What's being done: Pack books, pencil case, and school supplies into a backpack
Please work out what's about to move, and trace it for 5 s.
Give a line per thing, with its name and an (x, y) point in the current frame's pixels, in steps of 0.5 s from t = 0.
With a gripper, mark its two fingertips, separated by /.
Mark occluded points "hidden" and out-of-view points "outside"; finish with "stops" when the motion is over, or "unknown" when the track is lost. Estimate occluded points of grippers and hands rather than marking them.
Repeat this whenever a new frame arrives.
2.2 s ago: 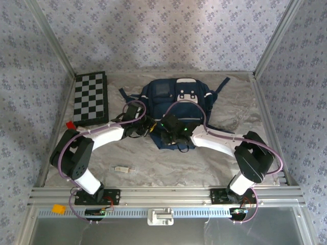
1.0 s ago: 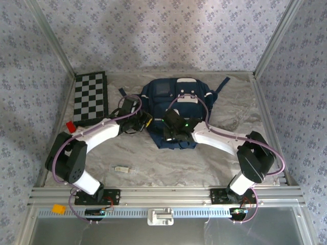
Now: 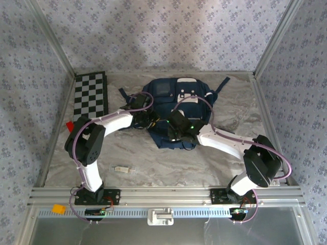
navy blue backpack: (177, 111) (178, 110) (178, 110) (178, 110) (178, 109) (177, 109) (170, 108) (173, 109) (173, 110) (170, 111) (163, 110)
left gripper: (157, 121)/(153, 127) (159, 113)/(155, 119) (159, 109)/(156, 115) (160, 105)/(157, 111) (159, 104)/(156, 110) (158, 103)/(155, 109) (151, 99)/(147, 106) (143, 103)/(137, 115) (149, 114)/(142, 125) (144, 115)/(141, 121) (138, 114)/(134, 119)
right gripper: (169, 133)/(171, 140) (165, 129)/(166, 136) (164, 129)/(165, 136) (165, 130)/(166, 137) (165, 130)/(166, 137) (164, 130)/(166, 137) (170, 131)/(171, 139) (161, 133)/(163, 140) (159, 134)/(161, 141) (160, 138)/(162, 145) (177, 129)/(179, 136)

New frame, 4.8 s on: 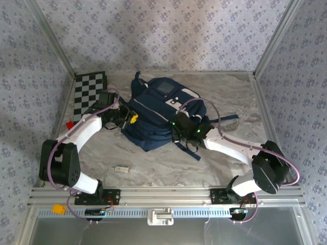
left gripper: (137, 116)/(134, 121) (138, 110)/(134, 115) (131, 103)/(122, 115) (155, 111)/(150, 120) (160, 113)/(156, 122) (164, 118)/(161, 125) (168, 123)/(166, 129) (172, 126)/(169, 131) (168, 126)/(166, 130) (164, 124)/(161, 129) (158, 122)/(156, 127)
right gripper: (173, 134)/(174, 141) (183, 120)/(185, 127) (175, 113)/(177, 122) (172, 104)/(173, 112) (171, 106)/(174, 113) (171, 107)/(174, 114) (170, 107)/(174, 113) (170, 106)/(174, 112) (169, 105)/(172, 112) (168, 106)/(171, 112) (166, 108)/(172, 116)

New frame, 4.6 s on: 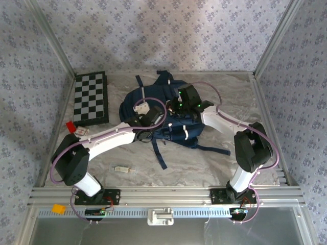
navy blue backpack: (162, 111) (163, 111) (164, 110) (165, 110) (165, 109) (166, 106) (169, 104) stops
left gripper: (163, 123)/(160, 128) (157, 122)/(155, 127) (151, 120)/(149, 126) (148, 119)/(146, 126) (150, 122)/(149, 128) (154, 128)/(153, 135) (159, 128)/(156, 138) (170, 123)/(166, 133) (182, 118)/(176, 128) (182, 114)/(178, 124) (177, 114)/(173, 122)
right gripper: (168, 106)/(171, 112) (166, 108)/(173, 116) (165, 110)/(174, 121) (161, 115)/(170, 125) (160, 119)/(166, 126) (169, 114)/(178, 122) (177, 111)/(189, 120) (181, 113)/(190, 120) (185, 114)/(191, 120) (186, 115)/(191, 120) (182, 116)/(187, 122)

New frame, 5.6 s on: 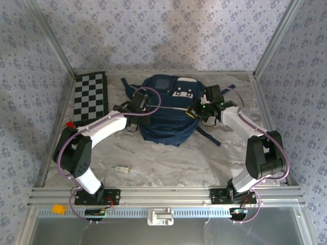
pale yellow highlighter with clear cap: (124, 169) (124, 169) (124, 169) (124, 169) (124, 169) (124, 169) (124, 169) (128, 164) (148, 148) (179, 134) (196, 131)
left gripper: (150, 115)/(148, 121) (162, 122)/(160, 129) (150, 117)/(148, 123) (145, 115)/(143, 125) (124, 127)/(126, 134) (114, 129)/(117, 136) (110, 129)/(113, 137) (110, 129)/(114, 136) (126, 122)/(127, 130) (156, 118)/(153, 127) (169, 120)/(164, 127)
right gripper: (187, 112)/(194, 117) (189, 103)/(196, 110) (186, 105)/(193, 111) (177, 106)/(182, 112) (141, 158)/(148, 165) (131, 164)/(132, 173) (126, 167)/(126, 174) (131, 162)/(130, 169) (149, 149)/(150, 155) (179, 138)/(183, 141) (194, 135)/(199, 137)

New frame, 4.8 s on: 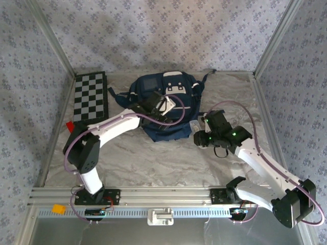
navy blue backpack: (166, 105) (166, 105) (166, 105) (166, 106) (166, 108) (166, 108) (166, 108) (168, 108) (170, 108) (176, 108) (176, 108)
pale yellow highlighter with clear cap: (198, 132) (194, 130) (191, 127) (186, 122) (179, 115) (175, 113) hidden hidden hidden hidden hidden
left gripper: (170, 121)/(163, 129) (169, 118)/(164, 125) (168, 115)/(164, 121) (169, 110)/(166, 114) (169, 105)/(167, 108) (167, 103)/(164, 106) (164, 104)/(161, 108) (161, 107)/(156, 113) (159, 110)/(151, 118) (160, 115)/(153, 123) (157, 118)/(150, 124)
right gripper: (196, 136)/(200, 138) (192, 132)/(197, 134) (188, 128)/(193, 130) (183, 120)/(188, 123) (176, 111)/(180, 116) (169, 112)/(173, 117) (166, 116)/(170, 122) (171, 121)/(174, 128) (176, 125)/(178, 133) (174, 125)/(176, 133) (164, 121)/(167, 129)

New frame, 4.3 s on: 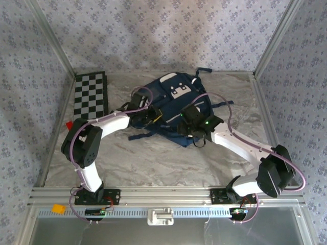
left gripper: (162, 114)/(154, 122) (158, 117)/(151, 124) (154, 120)/(149, 125) (151, 122)/(147, 127) (151, 122)/(147, 127) (152, 122)/(147, 126) (152, 121)/(147, 126) (155, 118)/(147, 125) (162, 120)/(153, 129) (169, 119)/(160, 129) (170, 117)/(164, 124)
right gripper: (178, 127)/(180, 135) (168, 123)/(171, 130) (158, 119)/(161, 126) (148, 115)/(151, 122) (147, 115)/(150, 121) (146, 114)/(150, 120) (147, 114)/(151, 121) (157, 115)/(161, 122) (167, 120)/(171, 128) (177, 126)/(180, 134) (175, 126)/(177, 135)

